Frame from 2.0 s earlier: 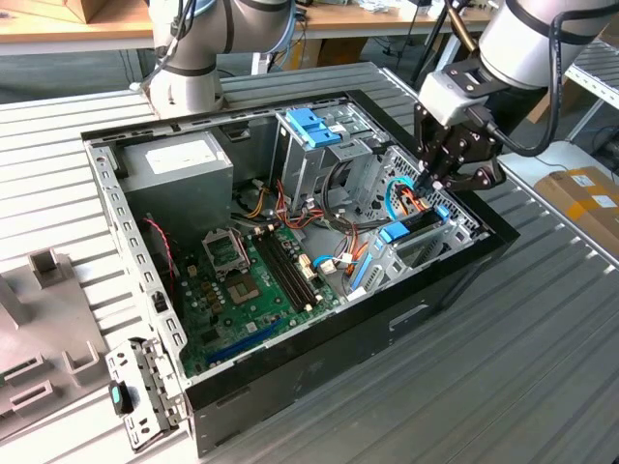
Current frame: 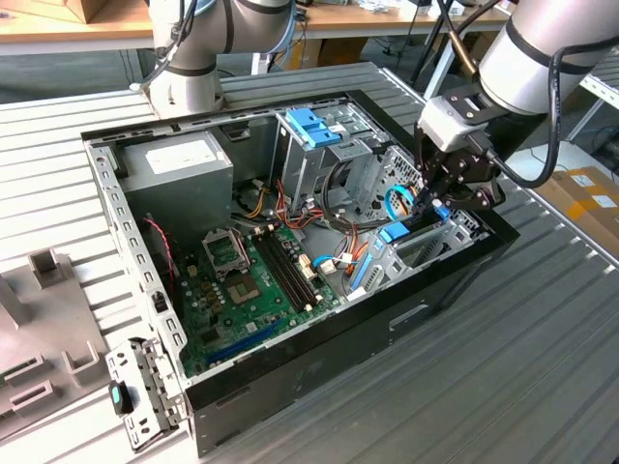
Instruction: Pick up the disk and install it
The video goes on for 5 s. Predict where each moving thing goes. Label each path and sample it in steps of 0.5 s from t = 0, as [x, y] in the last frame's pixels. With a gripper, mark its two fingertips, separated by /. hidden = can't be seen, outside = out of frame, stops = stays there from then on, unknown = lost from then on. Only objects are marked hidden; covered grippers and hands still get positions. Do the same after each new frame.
gripper: [424, 202]/[427, 206] [424, 205]/[427, 209] [424, 206]/[427, 210] [426, 206]/[429, 210] [424, 208]/[428, 212] [424, 209]/[427, 213] [424, 209]/[427, 213] [423, 210]/[426, 214] [422, 212]/[425, 216] [422, 213]/[425, 217] [419, 208]/[428, 220]

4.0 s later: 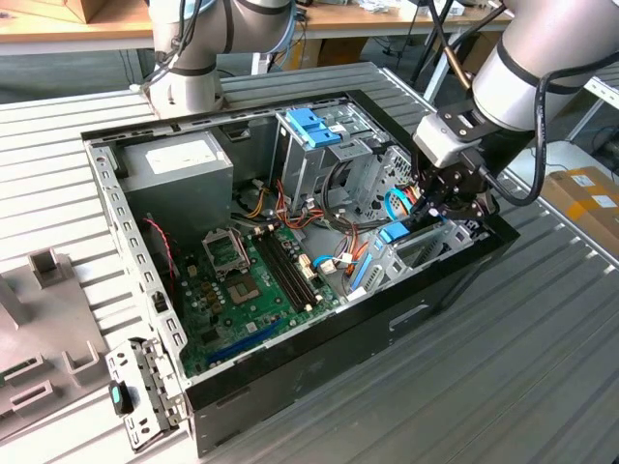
gripper: [422, 212]/[425, 216] [422, 213]/[425, 217] [419, 208]/[428, 220] [424, 199]/[434, 211] [426, 196]/[434, 206] [430, 200]/[430, 200] [429, 203]/[429, 203] [426, 207]/[426, 207] [423, 211]/[423, 211] [423, 211]/[423, 211] [431, 199]/[431, 199]

